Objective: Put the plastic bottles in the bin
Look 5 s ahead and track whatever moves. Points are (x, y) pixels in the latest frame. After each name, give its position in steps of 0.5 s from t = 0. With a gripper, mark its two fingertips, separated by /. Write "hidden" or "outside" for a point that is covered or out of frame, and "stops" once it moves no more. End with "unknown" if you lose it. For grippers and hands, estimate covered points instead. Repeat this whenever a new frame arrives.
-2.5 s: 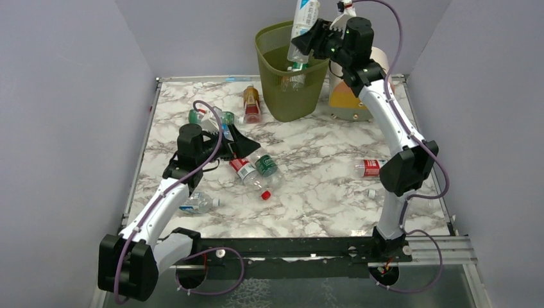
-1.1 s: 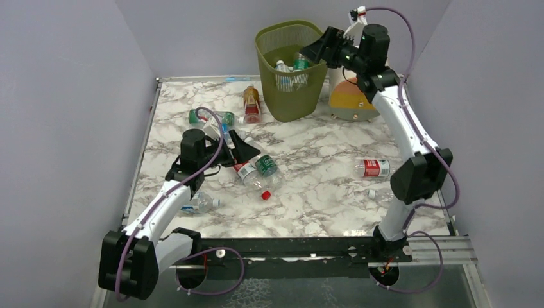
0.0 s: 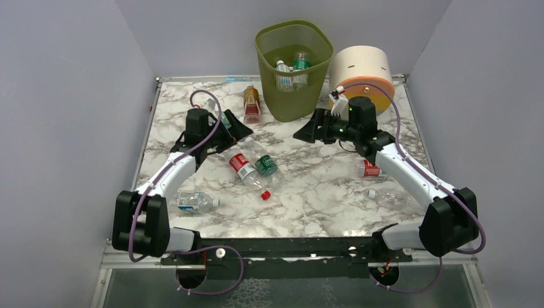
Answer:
clear bottle with blue label: (223, 134) (223, 134) (223, 134) (223, 134) (223, 134) (222, 133) (222, 133) (222, 134) (221, 137) (223, 131) (235, 138)
robot's left gripper: (236, 141)/(252, 131) (221, 143)/(232, 128) (214, 146)/(224, 129) (208, 141)/(216, 122) (210, 147)/(216, 126) (209, 147)/(214, 127) (207, 144)/(211, 126) (206, 142)/(210, 125) (206, 145)/(209, 133) (205, 126)/(211, 115) (231, 135)/(238, 128)
robot's right gripper: (295, 135)/(309, 135) (296, 140)/(309, 140) (295, 143)/(308, 143) (295, 146)/(308, 145) (295, 148)/(307, 147) (295, 150)/(307, 149) (295, 150)/(307, 149) (295, 151)/(307, 149) (295, 151)/(306, 150) (291, 144)/(301, 140) (266, 150)/(274, 141)

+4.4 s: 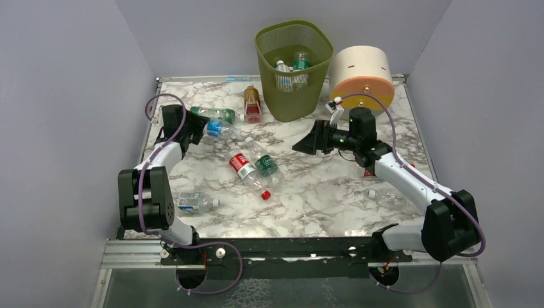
clear bottle with blue label: (219, 129) (232, 135) (242, 146) (252, 156) (254, 160) (254, 159) (253, 153) (251, 141) (252, 130) (260, 118) (279, 86)
robot's left gripper: (203, 131)/(208, 119) (220, 130)/(227, 121) (247, 147)/(254, 141) (248, 146)/(255, 141) (250, 147)/(257, 142) (249, 147)/(259, 140) (246, 145)/(259, 137) (242, 140)/(256, 133) (232, 133)/(249, 127) (224, 135)/(242, 131) (227, 144)/(244, 138)
robot's right gripper: (293, 147)/(304, 145) (274, 146)/(282, 138) (258, 156)/(270, 145) (255, 162)/(267, 152) (249, 165)/(261, 155) (250, 163)/(259, 156) (249, 162)/(258, 155) (248, 158)/(257, 152) (250, 148)/(261, 143) (256, 137)/(266, 133) (279, 93)/(290, 91)

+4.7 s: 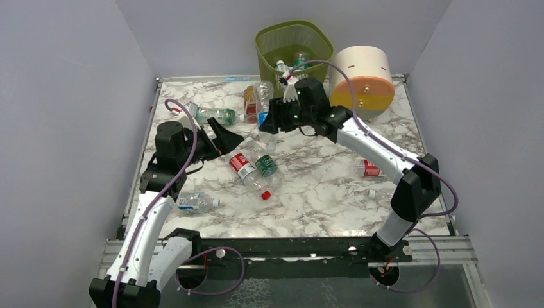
clear bottle with blue label: (265, 112) (289, 69) (314, 34) (316, 26) (307, 37) (296, 66) (303, 71) stops
robot's left gripper: (225, 143)/(243, 137) (229, 147)/(245, 140) (230, 145)/(246, 139) (231, 149)/(246, 142) (231, 150)/(246, 143) (230, 150)/(246, 143) (231, 161)/(246, 153) (233, 160)/(247, 153) (233, 147)/(249, 139) (236, 106)/(254, 99) (240, 103)/(259, 99)
robot's right gripper: (262, 127)/(272, 124) (292, 70)/(303, 69) (305, 45)/(315, 45) (307, 33)/(316, 33) (302, 41)/(314, 42) (302, 43)/(314, 44) (304, 67)/(315, 65) (300, 99)/(311, 99) (297, 112)/(307, 112) (298, 122)/(308, 123) (298, 124)/(308, 125)

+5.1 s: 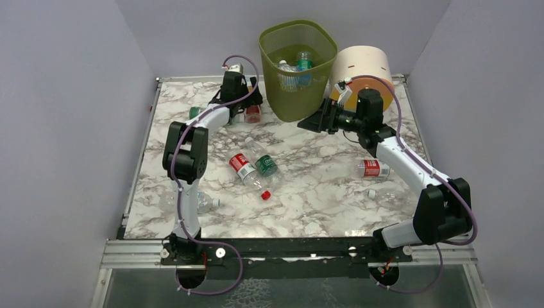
amber bottle with red and gold label: (252, 103) (252, 103) (252, 103) (249, 105) (245, 108) (250, 114) (257, 121) (263, 129) stops
green tea bottle: (216, 116) (213, 121) (210, 128) (206, 136) (203, 143) (203, 141) (205, 137) (206, 133) stops
robot's left gripper: (240, 101)/(259, 96) (238, 103)/(258, 99) (241, 114)/(258, 111) (238, 117)/(254, 114) (237, 116)/(253, 112) (247, 138)/(261, 137) (255, 142)/(269, 146) (254, 145)/(270, 149) (255, 145)/(271, 150) (254, 144)/(271, 149) (249, 135)/(271, 142)
robot's right gripper: (298, 125)/(308, 125) (298, 125)/(307, 126) (298, 126)/(307, 127) (298, 127)/(306, 128) (297, 125)/(305, 126) (293, 123)/(301, 123) (279, 120)/(287, 122) (265, 123)/(276, 127) (261, 126)/(271, 130) (261, 124)/(268, 127) (261, 124)/(268, 126)

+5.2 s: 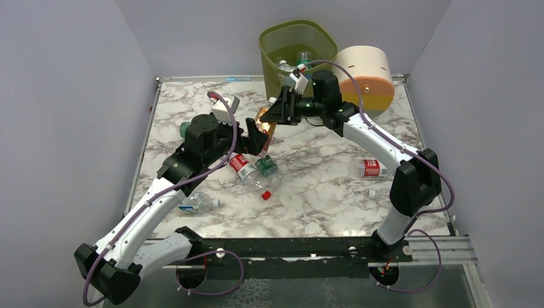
clear bottle with blue label: (303, 71) (303, 71) (303, 71) (303, 71) (303, 71) (300, 70) (296, 65) (292, 61) stops
amber bottle with red and gold label: (265, 127) (281, 86) (301, 52) (311, 35) (305, 41) (301, 58) (302, 67) (303, 75) stops
robot's left gripper: (244, 129)/(267, 136) (231, 126)/(256, 131) (233, 133)/(258, 137) (234, 136)/(258, 140) (236, 137)/(260, 141) (238, 138)/(261, 142) (240, 144)/(262, 147) (243, 156)/(264, 159) (249, 155)/(269, 158) (251, 156)/(271, 158) (258, 160)/(276, 163)
robot's right gripper: (261, 120)/(269, 122) (278, 82)/(286, 85) (308, 39)/(313, 44) (321, 19)/(328, 22) (311, 31)/(319, 32) (303, 43)/(316, 43) (316, 23)/(334, 24) (321, 74)/(335, 75) (317, 112)/(330, 116) (314, 126)/(326, 130) (322, 125)/(339, 132)

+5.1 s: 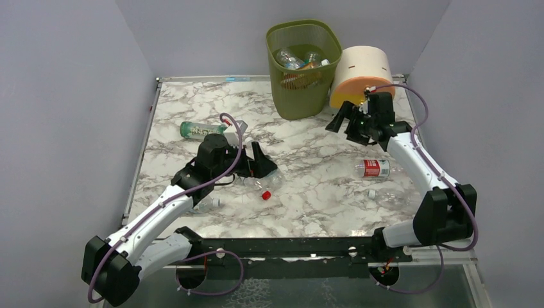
clear bottle with red label and red cap: (382, 168) (382, 168) (382, 168) (381, 165) (381, 163) (381, 163) (382, 165) (381, 165) (377, 158) (372, 138) (361, 87)
robot's right gripper: (328, 127)/(346, 136) (350, 145)/(370, 160) (352, 162)/(369, 180) (351, 165)/(367, 182) (348, 157)/(365, 172) (355, 151)/(371, 167) (363, 153)/(376, 171) (360, 160)/(373, 176) (355, 156)/(365, 168) (349, 139)/(361, 150) (348, 90)/(360, 100)

